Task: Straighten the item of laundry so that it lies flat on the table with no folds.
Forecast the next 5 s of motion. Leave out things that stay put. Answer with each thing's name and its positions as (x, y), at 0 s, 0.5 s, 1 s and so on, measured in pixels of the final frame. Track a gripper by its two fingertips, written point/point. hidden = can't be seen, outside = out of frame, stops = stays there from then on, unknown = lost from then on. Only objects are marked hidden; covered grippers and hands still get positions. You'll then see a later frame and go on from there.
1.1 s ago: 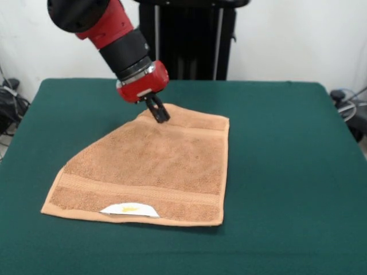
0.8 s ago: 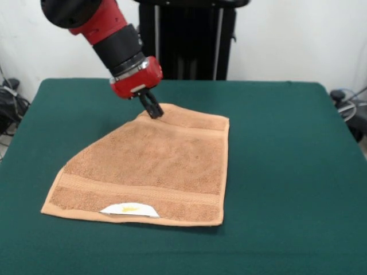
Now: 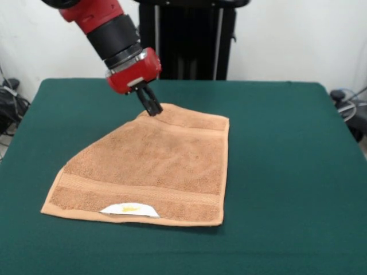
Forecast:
orange towel: (150, 170) (150, 170) (150, 170) (151, 171) (151, 171) (151, 171) (151, 172) (152, 172) (153, 172) (153, 173) (161, 176)
gripper: (157, 112)/(157, 112) (175, 125)/(175, 125) (185, 160)/(185, 160) (188, 170)/(188, 170) (188, 170)/(188, 170) (188, 170)/(188, 170) (189, 171)/(189, 171) (190, 172)/(190, 172) (190, 172)/(190, 172) (191, 172)/(191, 172) (199, 176)/(199, 176)

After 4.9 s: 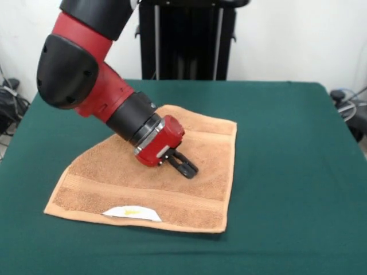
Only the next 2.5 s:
orange towel: (155, 174) (186, 188) (190, 190) stops
gripper: (195, 174)/(195, 174) (243, 197)/(243, 197) (301, 213)/(301, 213) (314, 220)/(314, 220) (268, 188)/(268, 188) (218, 162)/(218, 162)

